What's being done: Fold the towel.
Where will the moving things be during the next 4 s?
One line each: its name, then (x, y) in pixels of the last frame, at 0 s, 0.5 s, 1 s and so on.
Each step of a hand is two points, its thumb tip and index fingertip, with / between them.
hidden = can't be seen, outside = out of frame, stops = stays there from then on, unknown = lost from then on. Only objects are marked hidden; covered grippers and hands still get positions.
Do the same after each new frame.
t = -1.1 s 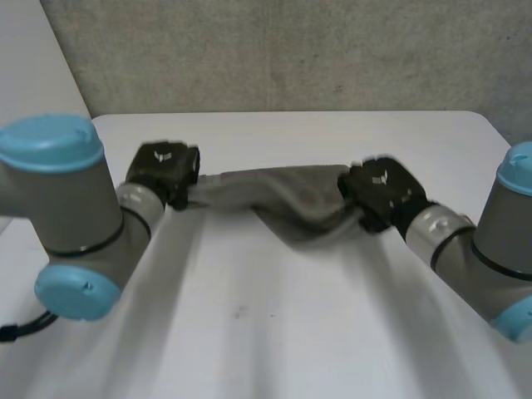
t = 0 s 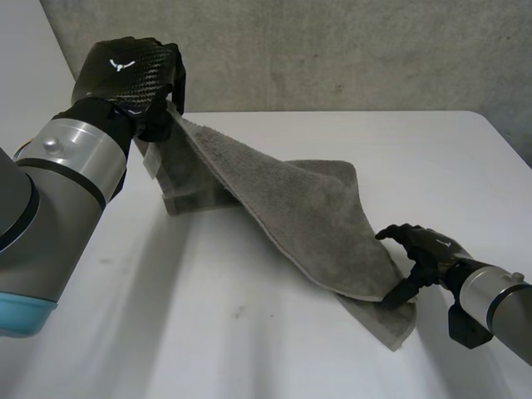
gray towel: (287, 211) (297, 213) (312, 200) (299, 164) (278, 109) (292, 209) (292, 204) (288, 209) (285, 228)
left robot hand: (168, 116)/(176, 108) (144, 103)/(155, 102) (118, 110)/(127, 108) (147, 114)/(153, 105) (133, 121)/(137, 110) (137, 200)/(139, 189) (124, 190)/(129, 181) (107, 174)/(115, 166) (105, 170)/(113, 161)
right robot hand: (385, 303)/(377, 237) (414, 254)/(411, 234) (453, 142)/(439, 128) (415, 121)/(405, 108) (388, 160)/(377, 142) (388, 263)/(383, 237) (436, 237)/(432, 214) (475, 182)/(465, 171) (482, 180)/(465, 170)

